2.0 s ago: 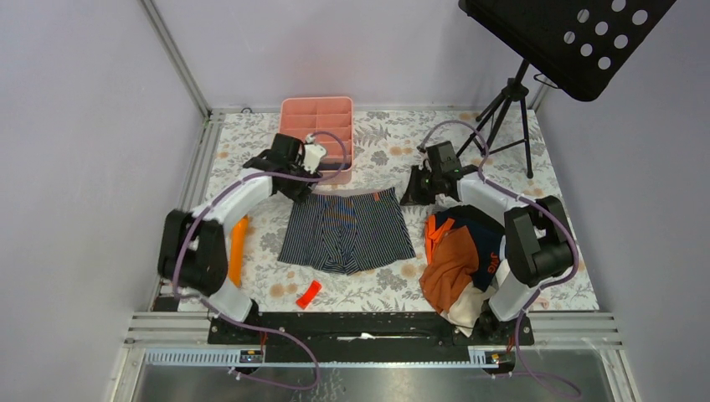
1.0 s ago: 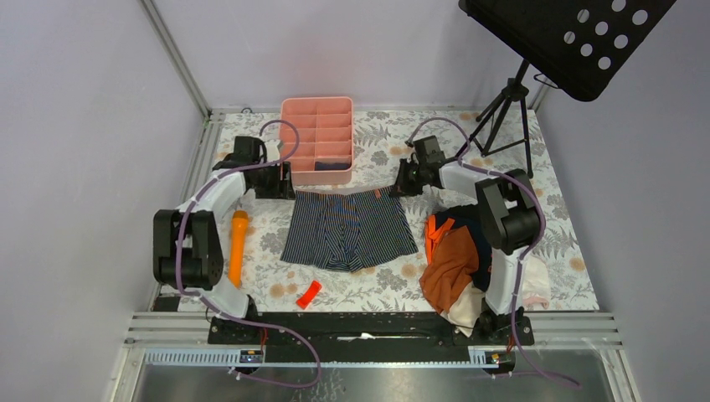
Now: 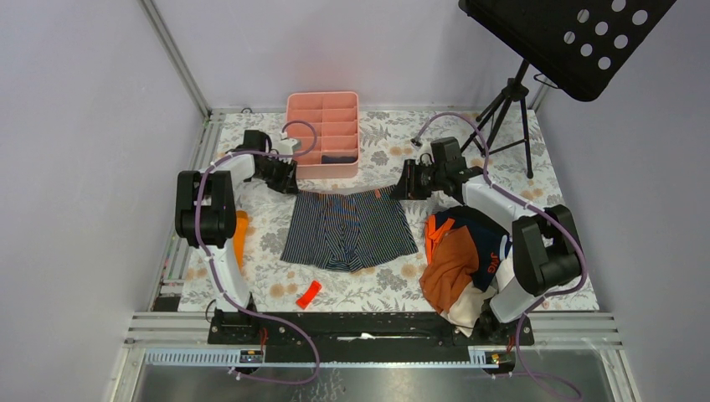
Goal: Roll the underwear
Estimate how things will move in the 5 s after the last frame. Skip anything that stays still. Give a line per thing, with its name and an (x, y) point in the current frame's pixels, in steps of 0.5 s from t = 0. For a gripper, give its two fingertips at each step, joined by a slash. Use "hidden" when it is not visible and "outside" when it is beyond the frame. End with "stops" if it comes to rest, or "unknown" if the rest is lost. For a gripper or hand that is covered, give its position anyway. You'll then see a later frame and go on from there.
dark striped underwear: (348, 229) (348, 229) (348, 229) (348, 229) (348, 229) (348, 229) (348, 229) (347, 229) (347, 229) (346, 229) (335, 236)
robot's right gripper: (390, 196)/(395, 196) (392, 200)/(397, 200) (390, 200)/(394, 200) (391, 204)/(395, 203) (391, 204)/(394, 204) (326, 229)/(327, 226) (285, 254)/(285, 249) (284, 264)/(284, 257) (282, 265)/(282, 256) (280, 265)/(280, 258) (267, 258)/(267, 258)

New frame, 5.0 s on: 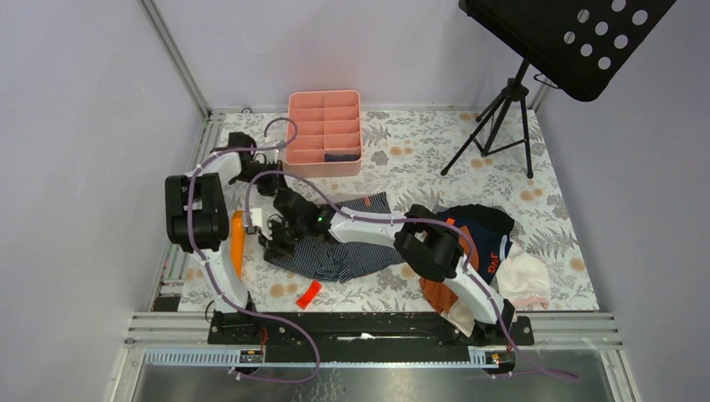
dark striped underwear: (334, 237) (330, 237) (346, 237) (350, 235) (353, 236) (356, 236) (357, 236) (358, 235) (358, 235) (358, 235) (350, 232)
robot's left gripper: (292, 198)/(292, 198) (302, 171)/(303, 171) (339, 175)/(339, 175) (356, 182)/(357, 182) (363, 185)/(363, 185) (370, 188)/(370, 188) (382, 196)/(383, 196) (375, 185)/(389, 190) (340, 231)/(348, 236) (331, 245)/(337, 252) (318, 213)/(321, 229)
robot's right gripper: (264, 258)/(264, 258) (273, 244)/(273, 244) (336, 250)/(336, 250) (368, 259)/(368, 259) (374, 260)/(374, 260) (375, 261)/(375, 261) (381, 264)/(384, 254) (400, 229)/(410, 221) (377, 195)/(377, 195) (378, 203)/(378, 203) (386, 214)/(388, 214)

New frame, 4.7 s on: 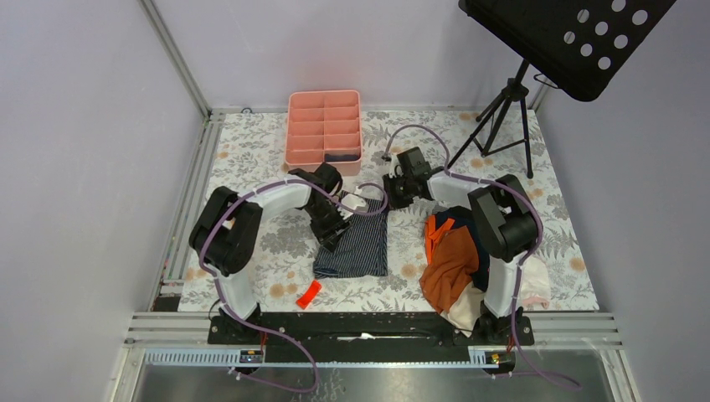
dark striped underwear: (354, 235) (348, 230) (343, 224) (344, 228) (345, 233) (345, 231) stops
robot's left gripper: (328, 242)/(333, 251) (325, 192)/(329, 211) (304, 204)/(318, 204) (306, 210)/(316, 208) (301, 188)/(312, 189) (305, 223)/(312, 224) (304, 212)/(311, 214) (307, 199)/(316, 207) (301, 153)/(320, 171) (299, 195)/(320, 211) (297, 196)/(318, 212)
robot's right gripper: (383, 209)/(383, 209) (378, 198)/(382, 198) (361, 188)/(361, 188) (372, 195)/(372, 195) (379, 191)/(382, 191) (370, 199)/(370, 199) (379, 202)/(379, 202) (383, 204)/(383, 204) (389, 196)/(399, 182) (393, 263)/(392, 252) (386, 255)/(384, 245)

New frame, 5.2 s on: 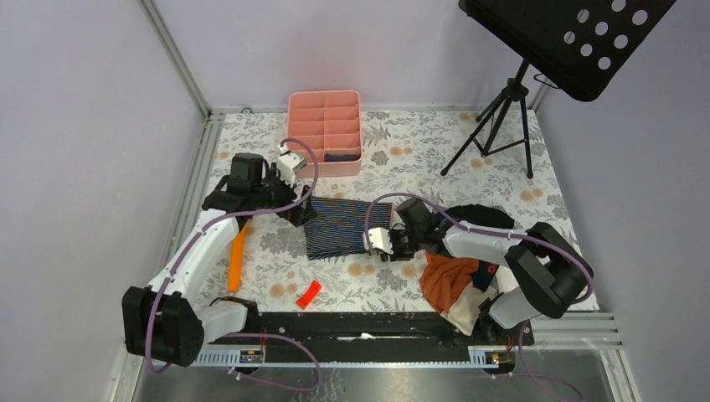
robot's left gripper: (296, 197)/(317, 213) (291, 222)/(299, 248) (307, 244)/(307, 264) (310, 244)/(309, 261) (311, 238)/(310, 257) (313, 251)/(312, 265) (315, 250)/(315, 251) (314, 244)/(314, 245) (317, 237)/(317, 238) (326, 209)/(326, 209) (329, 201)/(329, 202)
robot's right gripper: (386, 256)/(384, 248) (381, 246)/(381, 246) (383, 245)/(383, 245) (383, 245)/(383, 245) (383, 245)/(383, 245) (383, 245)/(383, 245) (383, 246)/(383, 246) (386, 250)/(386, 250) (390, 241)/(390, 241) (393, 224)/(393, 224) (393, 218)/(393, 218)

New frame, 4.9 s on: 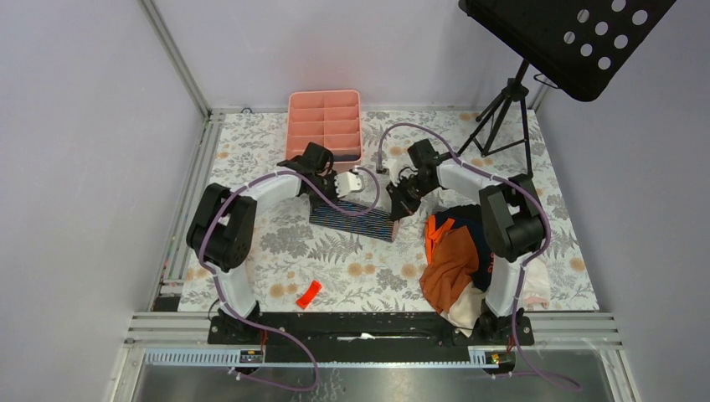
dark striped underwear: (354, 219) (356, 217) (357, 215) (356, 216) (355, 225) (352, 230) (351, 233) (357, 234) (364, 234) stops
robot's left gripper: (329, 202)/(329, 202) (329, 192)/(332, 199) (325, 172)/(334, 186) (320, 206)/(328, 213) (317, 213)/(325, 220) (315, 212)/(327, 218) (333, 204)/(338, 207) (358, 208)/(362, 215) (360, 192)/(366, 207) (311, 180)/(327, 196) (294, 193)/(312, 204)
robot's right gripper: (393, 218)/(393, 218) (397, 214)/(397, 214) (392, 207)/(402, 197) (395, 217)/(400, 212) (393, 239)/(394, 239) (381, 253)/(387, 252) (403, 231)/(403, 231) (419, 209)/(419, 209) (420, 224)/(425, 216) (388, 271)/(386, 261) (381, 284)/(375, 271)

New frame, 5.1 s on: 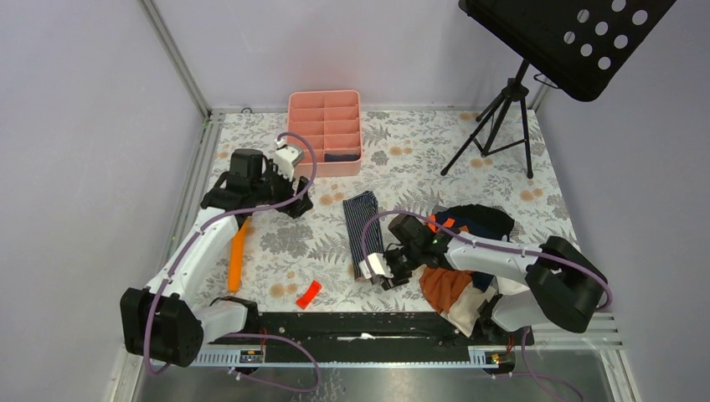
dark striped underwear: (364, 235) (365, 235) (364, 234) (364, 231) (362, 224) (361, 221) (362, 220) stops
robot's left gripper: (294, 192)/(312, 204) (292, 192)/(310, 207) (294, 195)/(310, 211) (298, 204)/(312, 220) (319, 237)/(319, 262) (348, 247)/(345, 272) (360, 241)/(361, 264) (363, 253)/(363, 256) (368, 252)/(368, 253) (369, 245)/(369, 246) (370, 244)/(371, 244)
robot's right gripper: (381, 285)/(375, 272) (381, 284)/(375, 274) (384, 281)/(378, 269) (379, 271)/(377, 266) (366, 257)/(366, 257) (370, 251)/(370, 251) (369, 251)/(369, 251) (369, 252)/(369, 252) (380, 217)/(384, 212) (405, 215)/(410, 206) (394, 256)/(393, 246)

